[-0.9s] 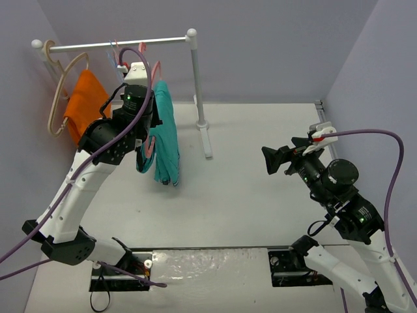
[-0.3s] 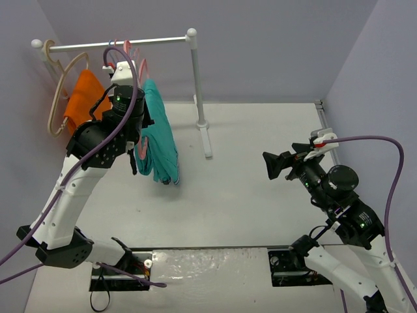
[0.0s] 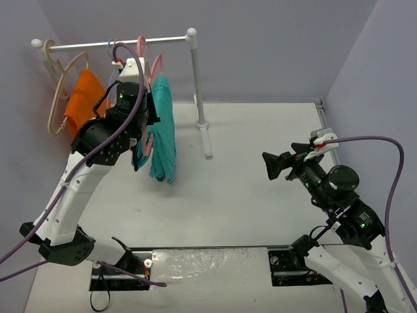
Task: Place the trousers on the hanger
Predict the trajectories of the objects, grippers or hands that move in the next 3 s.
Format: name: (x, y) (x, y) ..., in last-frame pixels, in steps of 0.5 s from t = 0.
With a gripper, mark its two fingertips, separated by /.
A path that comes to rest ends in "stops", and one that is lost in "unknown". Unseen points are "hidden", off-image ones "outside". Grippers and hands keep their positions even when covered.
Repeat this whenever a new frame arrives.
teal trousers: (158, 130) (174, 125) (169, 122) (171, 117) stops
thick pink plastic hanger: (148, 96) (157, 84) (156, 83) stops
thin blue wire hanger: (111, 85) (107, 82) (112, 83) (112, 83) (122, 87) (125, 85) (124, 85)
thin pink wire hanger: (117, 85) (109, 83) (115, 84) (119, 85) (129, 87) stops
robot's left gripper: (149, 105)/(153, 105) (157, 92)/(160, 92) (154, 87)/(157, 87) (152, 95)/(165, 94) (98, 91)/(131, 87) (71, 178)/(106, 172) (80, 192)/(111, 185)
robot's right gripper: (263, 153)/(291, 143) (263, 159)/(290, 148) (262, 162)/(289, 151) (261, 163)/(288, 153) (269, 158)/(298, 150) (284, 156)/(315, 154) (289, 163)/(321, 163)

